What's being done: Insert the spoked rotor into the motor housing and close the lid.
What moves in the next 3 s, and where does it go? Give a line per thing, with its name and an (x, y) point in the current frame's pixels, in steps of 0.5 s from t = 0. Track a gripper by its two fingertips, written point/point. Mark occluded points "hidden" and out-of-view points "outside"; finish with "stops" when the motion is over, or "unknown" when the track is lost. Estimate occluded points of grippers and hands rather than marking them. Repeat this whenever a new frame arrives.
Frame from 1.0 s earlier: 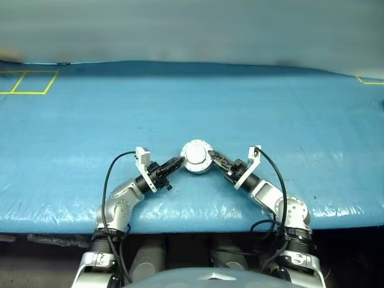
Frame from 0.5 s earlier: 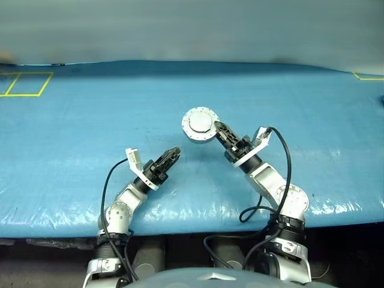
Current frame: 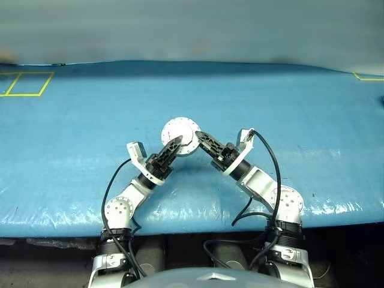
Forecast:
round silver motor housing: (181, 137) (182, 133) (171, 134) (134, 130) (104, 126) (101, 127) (95, 130)
left gripper: (182, 136)/(179, 146) (185, 133)/(182, 142) (173, 133)/(171, 142) (137, 125)/(137, 132) (86, 121)/(91, 120) (33, 132)/(46, 111) (152, 130)/(171, 147)
right gripper: (196, 132)/(198, 137) (196, 131)/(199, 136) (199, 127)/(202, 135) (208, 120)/(213, 129) (214, 122)/(222, 127) (214, 122)/(226, 124) (210, 145)/(225, 132)

